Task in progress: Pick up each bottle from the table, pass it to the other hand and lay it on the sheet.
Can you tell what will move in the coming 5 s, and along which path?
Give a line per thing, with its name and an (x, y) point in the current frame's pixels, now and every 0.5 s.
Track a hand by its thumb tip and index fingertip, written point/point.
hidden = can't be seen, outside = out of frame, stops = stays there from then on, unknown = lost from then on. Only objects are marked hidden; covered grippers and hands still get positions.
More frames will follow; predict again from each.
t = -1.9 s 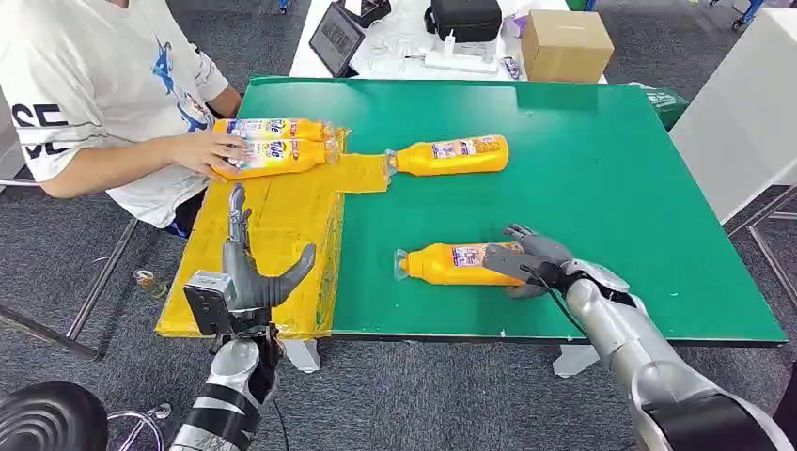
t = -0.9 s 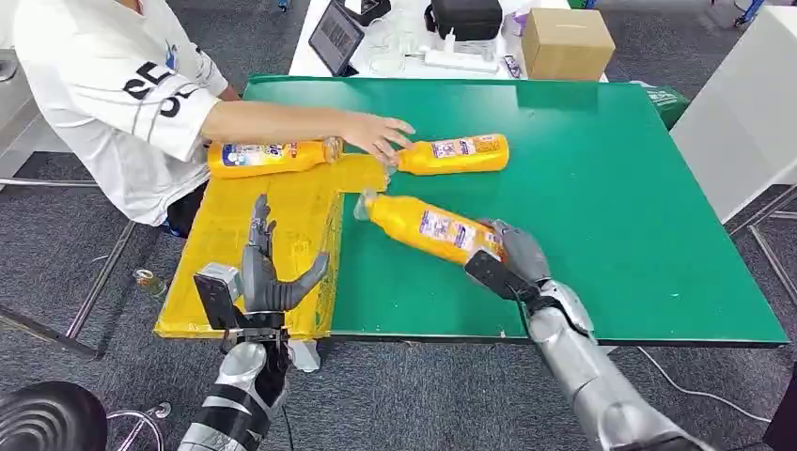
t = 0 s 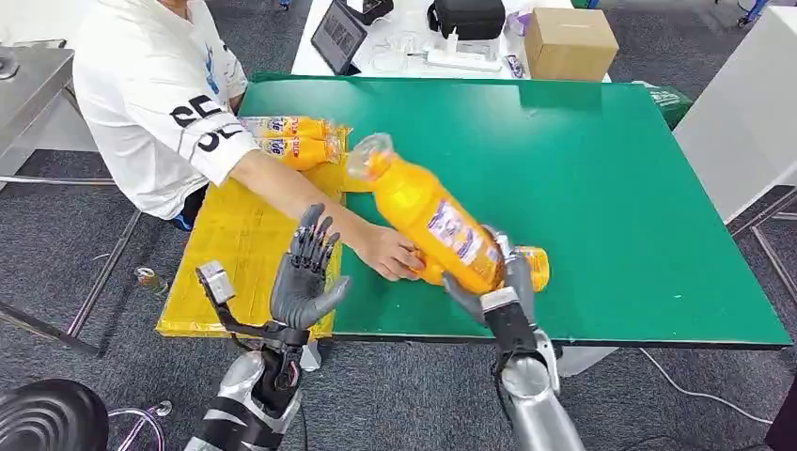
orange detergent bottle: (431, 219) (347, 275) (349, 280) (347, 284) (340, 279) (303, 234) (247, 192) (240, 225) (253, 248) (264, 267) (264, 267)
left robot hand: (346, 279)/(319, 204) (372, 299)/(345, 213) (382, 305)/(355, 223) (377, 308)/(346, 234) (368, 301)/(329, 240) (336, 249)/(270, 219) (278, 212)/(212, 174) (271, 249)/(258, 196) (277, 266)/(273, 217) (282, 278)/(286, 232) (280, 266)/(275, 217)
right robot hand: (446, 279)/(487, 229) (365, 331)/(398, 277) (364, 339)/(390, 282) (359, 342)/(386, 284) (352, 342)/(378, 279) (349, 328)/(361, 243) (415, 289)/(410, 201) (501, 284)/(565, 174) (497, 284)/(551, 181) (494, 285)/(537, 187) (483, 281)/(523, 193)
person's right hand: (411, 244)/(426, 253) (303, 92)/(306, 80) (227, 87)/(235, 100) outside outside outside outside (229, 103)/(237, 110) (229, 108)/(236, 114) (229, 111)/(235, 117) outside

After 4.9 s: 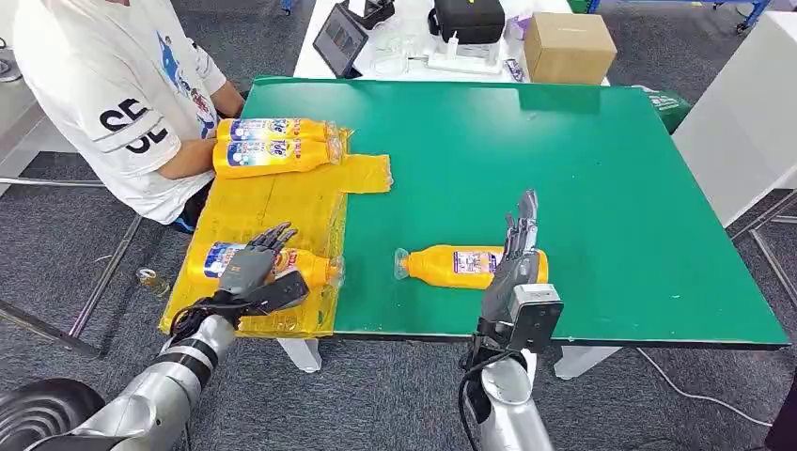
orange detergent bottle: (264, 267) (264, 267) (264, 267) (264, 267) (266, 264) (269, 230) (270, 182) stops
orange detergent bottle: (473, 268) (473, 268) (473, 268) (473, 268) (472, 266) (472, 265) (472, 265) (473, 264) (466, 264) (470, 201) (492, 177)
left robot hand: (284, 274)/(290, 224) (265, 234)/(216, 190) (263, 222)/(192, 174) (264, 218)/(181, 163) (273, 223)/(195, 166) (281, 227)/(205, 169) (286, 230)/(211, 173) (292, 233)/(220, 174) (298, 234)/(229, 177) (311, 243)/(250, 187) (329, 251)/(285, 191)
right robot hand: (491, 287)/(530, 192) (453, 261)/(493, 197) (445, 269)/(474, 207) (445, 285)/(458, 218) (459, 287)/(464, 222) (475, 289)/(474, 225) (490, 293)/(485, 227) (496, 295)/(490, 231) (489, 294)/(484, 239) (477, 248)/(504, 200) (481, 229)/(531, 182)
person's right hand: outside (229, 97)/(239, 106) (218, 82)/(228, 90) (204, 62)/(214, 70) (218, 164)/(234, 176) (227, 200)/(245, 216) (229, 162)/(246, 177) (231, 157)/(245, 171) (226, 147)/(242, 157) (195, 79)/(219, 80) outside

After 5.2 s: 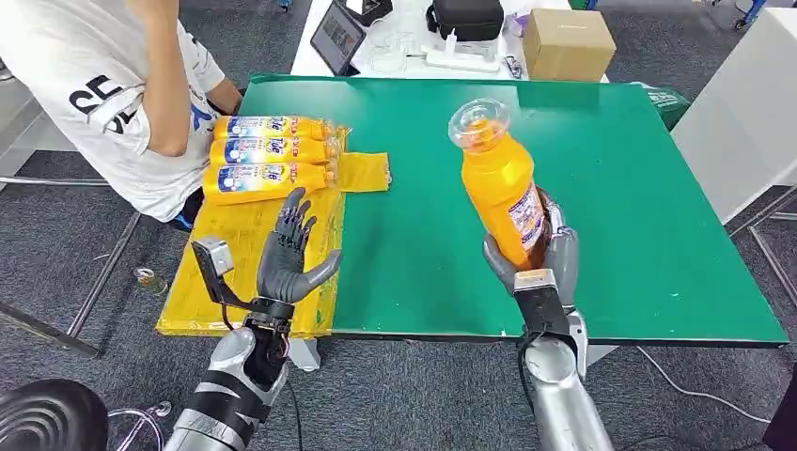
orange detergent bottle: (503, 189) (426, 245) (377, 272) (380, 274) (379, 274) (364, 277) (346, 284) (320, 257) (294, 230) (268, 203) (258, 239)
left robot hand: (337, 252)/(300, 189) (364, 270)/(335, 192) (394, 299)/(359, 237) (398, 303)/(366, 243) (402, 305)/(367, 248) (400, 308)/(355, 252) (376, 305)/(339, 252) (345, 280)/(316, 225) (315, 255)/(293, 198) (284, 230)/(270, 171) (280, 262)/(276, 212)
right robot hand: (487, 238)/(539, 189) (426, 295)/(460, 242) (380, 328)/(406, 268) (382, 331)/(411, 273) (381, 331)/(410, 273) (371, 334)/(395, 275) (356, 338)/(379, 278) (381, 314)/(398, 248) (407, 291)/(418, 219) (432, 268)/(437, 189) (466, 285)/(502, 164)
person's right hand: outside (151, 10)/(181, 0) (203, 82)/(215, 93) stops

